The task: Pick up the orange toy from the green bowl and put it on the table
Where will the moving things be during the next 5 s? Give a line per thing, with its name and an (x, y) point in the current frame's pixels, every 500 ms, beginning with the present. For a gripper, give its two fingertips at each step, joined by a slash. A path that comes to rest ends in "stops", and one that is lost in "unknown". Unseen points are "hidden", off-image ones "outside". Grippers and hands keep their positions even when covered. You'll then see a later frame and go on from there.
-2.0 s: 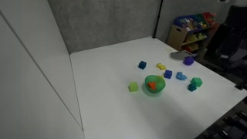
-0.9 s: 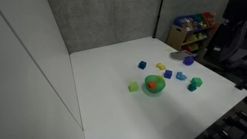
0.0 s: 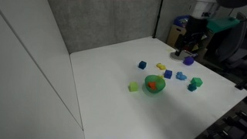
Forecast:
orange toy: (152, 85) (152, 85) (152, 85) (152, 85) (152, 85) (152, 85) (152, 85) (150, 83) (147, 82) stops
green bowl: (155, 84) (155, 84) (155, 84) (155, 84) (155, 84) (155, 84) (154, 84) (153, 83) (151, 82) stops
gripper: (190, 52)/(178, 56) (173, 61)/(162, 65) (165, 67)/(154, 71) (163, 71)/(153, 75) (162, 78)/(152, 82) (160, 82)/(150, 86) (156, 84)/(150, 87) (153, 81)/(148, 83) (149, 74)/(146, 75) (154, 63)/(154, 63) (158, 62)/(151, 64)

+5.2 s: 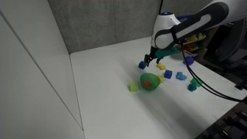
orange toy: (147, 84) (147, 84) (147, 84) (148, 84) (148, 84) (148, 84) (148, 79) (151, 68) (152, 71) (152, 73) (153, 74)
gripper: (157, 63)/(148, 66) (156, 72)/(147, 75) (157, 78)/(147, 82) (157, 82)/(147, 86) (156, 86)/(149, 89) (153, 86)/(149, 87) (152, 80)/(148, 81) (156, 69)/(152, 70) (167, 60)/(163, 61) (176, 52)/(165, 53) (182, 50)/(170, 52)

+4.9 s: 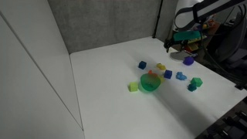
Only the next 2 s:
gripper: (180, 51)/(168, 52) (186, 50)/(173, 52) (190, 52)/(177, 55) (197, 48)/(184, 52) (200, 46)/(188, 49)

